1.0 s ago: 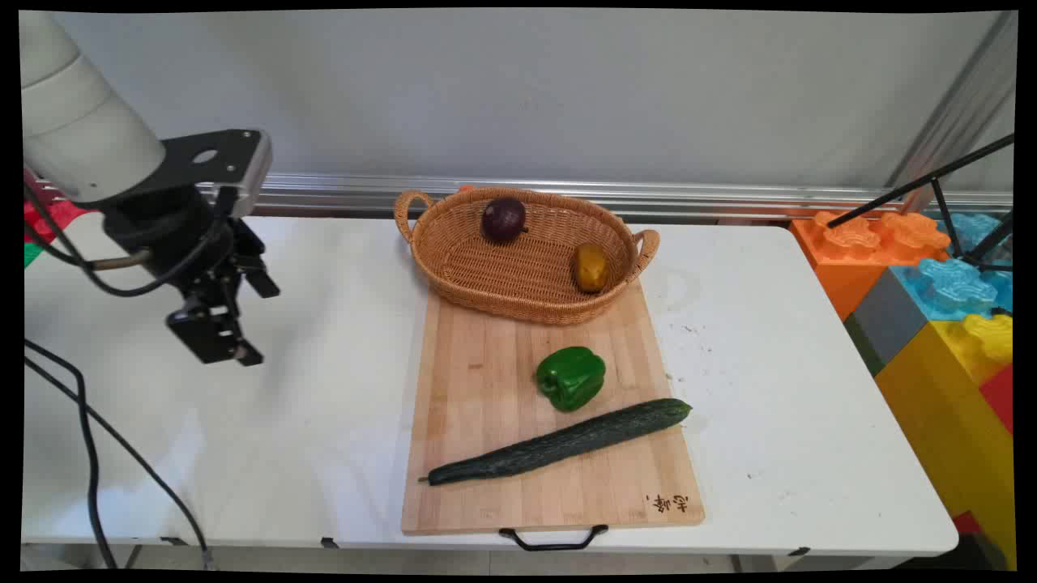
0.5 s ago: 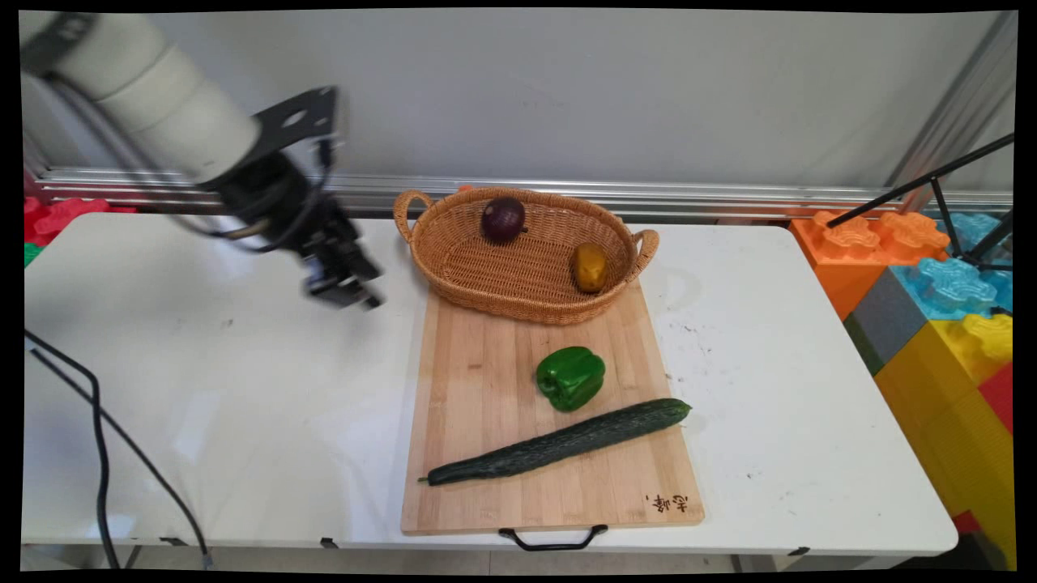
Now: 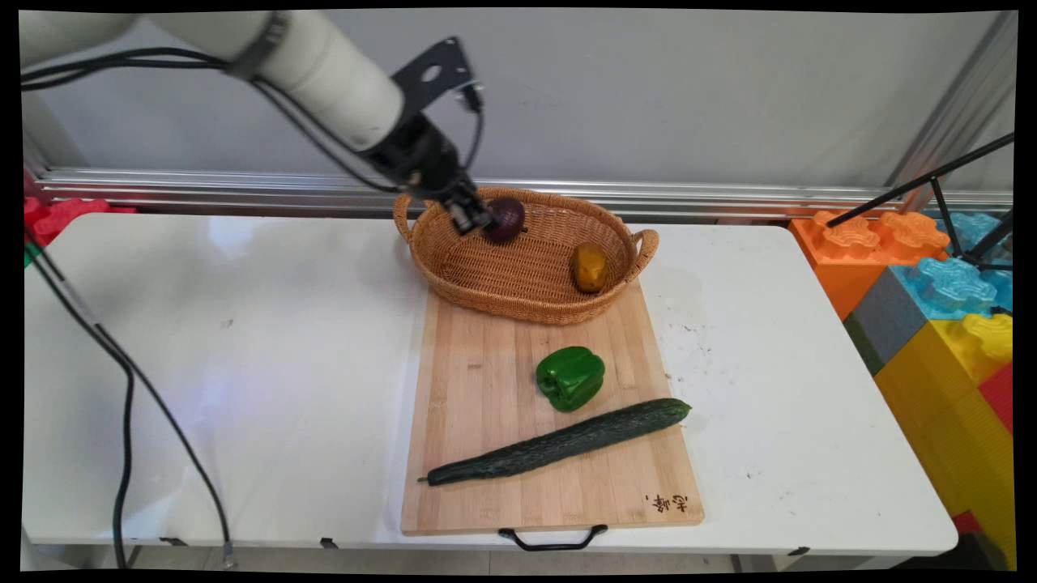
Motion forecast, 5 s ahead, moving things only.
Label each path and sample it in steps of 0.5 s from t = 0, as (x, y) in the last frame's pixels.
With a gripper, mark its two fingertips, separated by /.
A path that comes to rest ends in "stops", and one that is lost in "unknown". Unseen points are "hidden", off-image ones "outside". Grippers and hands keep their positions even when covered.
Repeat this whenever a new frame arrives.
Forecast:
yellow-brown potato: (590, 267) (590, 267) (590, 267) (590, 267) (590, 267) (590, 267) (586, 266) (584, 261) (588, 250) (591, 238) (560, 248)
robot gripper: (480, 227)/(491, 219) (530, 233)/(534, 222) (564, 248)/(563, 235) (586, 257)/(577, 243) (605, 262)/(577, 250) (612, 265)/(575, 254) (604, 266)/(574, 253) (596, 262)/(575, 247) (594, 255)/(580, 239) (592, 246)/(583, 230) (554, 258)/(549, 240)

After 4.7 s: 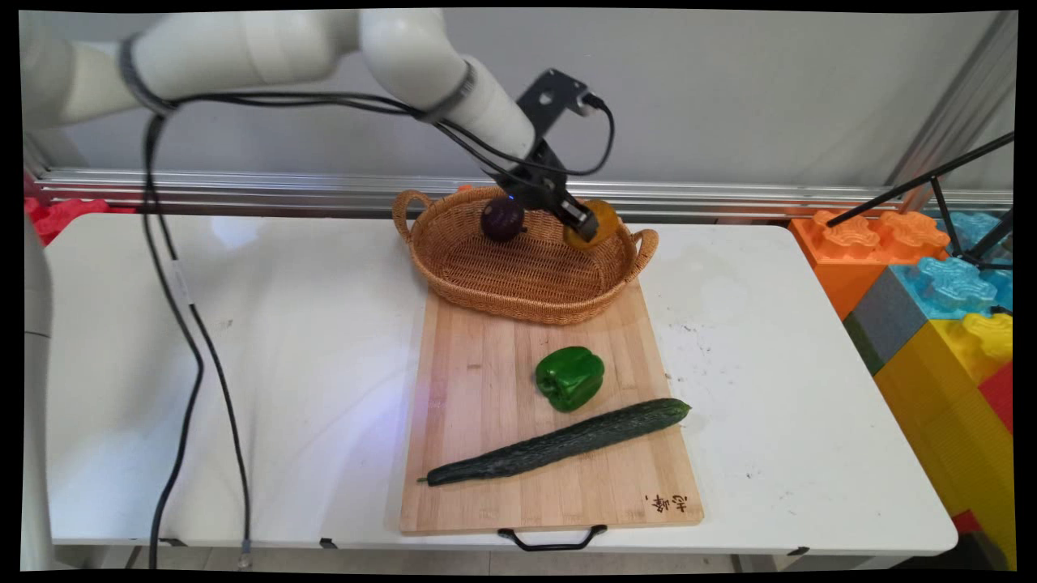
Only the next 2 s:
yellow-brown potato: (590, 225) (534, 269) (487, 318) (470, 361) (472, 377)
robot gripper: (588, 233)/(582, 217) (524, 280)/(521, 261) (472, 331)/(471, 307) (452, 374)/(454, 347) (452, 390)/(455, 361)

